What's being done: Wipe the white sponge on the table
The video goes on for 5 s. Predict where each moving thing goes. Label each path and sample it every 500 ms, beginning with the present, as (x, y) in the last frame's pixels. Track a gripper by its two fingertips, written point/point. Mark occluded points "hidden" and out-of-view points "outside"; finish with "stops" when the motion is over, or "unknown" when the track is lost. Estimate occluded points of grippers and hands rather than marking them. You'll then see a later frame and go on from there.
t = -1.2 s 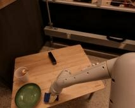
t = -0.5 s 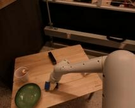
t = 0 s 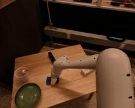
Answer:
blue sponge: (53, 81) (59, 81) (66, 81) (66, 89) (65, 97) (60, 101) (54, 99) (53, 92) (52, 85) (55, 80) (63, 80)
robot's right gripper: (50, 80)/(50, 76) (57, 76)/(57, 73) (64, 79)/(64, 75) (64, 86)/(64, 82) (63, 97)/(63, 91) (56, 100)/(56, 95) (50, 100)/(50, 95) (50, 91)/(50, 87) (49, 83)/(49, 79) (52, 78)/(52, 74) (61, 78)/(61, 74)

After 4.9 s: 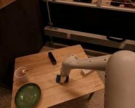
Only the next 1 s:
blue sponge: (62, 79) (65, 85) (68, 89)
robot's right gripper: (60, 78)/(60, 74) (65, 81)/(65, 77) (66, 89)/(66, 85)

